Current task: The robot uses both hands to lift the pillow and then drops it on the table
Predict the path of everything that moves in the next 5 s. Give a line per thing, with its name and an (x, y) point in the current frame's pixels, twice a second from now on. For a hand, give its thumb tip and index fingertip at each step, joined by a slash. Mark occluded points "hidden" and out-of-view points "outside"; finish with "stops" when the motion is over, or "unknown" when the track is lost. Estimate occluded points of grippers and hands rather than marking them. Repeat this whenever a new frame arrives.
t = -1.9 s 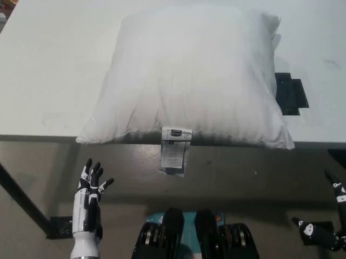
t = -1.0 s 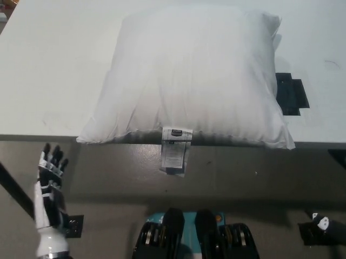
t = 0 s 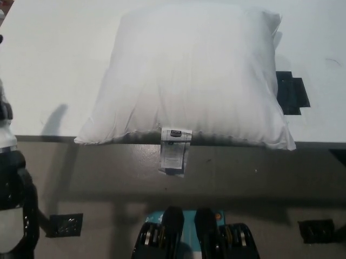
white pillow: (191, 77) (191, 77) (191, 77) (193, 77) (196, 76) (196, 73) (198, 71) (199, 60) (197, 38) (202, 31) (206, 33)
left robot hand: (2, 37)/(0, 22) (49, 25)/(37, 2) (78, 33)/(70, 21) (96, 54)/(87, 48) (109, 65)/(100, 65) (117, 66)/(110, 67) (135, 67)/(129, 70) (133, 53)/(129, 57) (106, 15)/(110, 21) (59, 3)/(75, 6) (25, 1)/(50, 0)
right robot hand: outside (317, 44)/(345, 0) (286, 49)/(333, 0) (277, 70)/(312, 33) (267, 85)/(291, 57) (254, 89)/(271, 64) (245, 89)/(259, 67) (242, 83)/(256, 63) (250, 56)/(270, 32) (280, 34)/(307, 11) (302, 23)/(337, 0)

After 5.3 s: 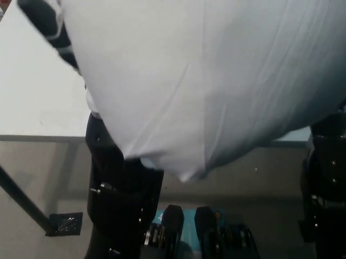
white pillow: (207, 39) (197, 19) (183, 31) (183, 55) (188, 68) (189, 72) (187, 72) (184, 72) (183, 73) (182, 75) (181, 77)
left robot hand: (21, 2)/(46, 0) (67, 0)/(74, 0) (86, 13)/(85, 17) (102, 35)/(102, 41) (121, 53)/(116, 62) (127, 61)/(115, 68) (120, 60)/(106, 59) (108, 57)/(95, 47) (89, 68)/(77, 51) (74, 116)/(65, 89) (78, 180)/(69, 161)
right robot hand: (305, 26)/(343, 0) (278, 17)/(307, 0) (252, 42)/(275, 12) (239, 76)/(258, 50) (235, 91)/(252, 69) (240, 89)/(257, 65) (254, 86)/(272, 56) (269, 87)/(289, 48) (283, 101)/(307, 50) (295, 137)/(322, 76) (294, 218)/(322, 159)

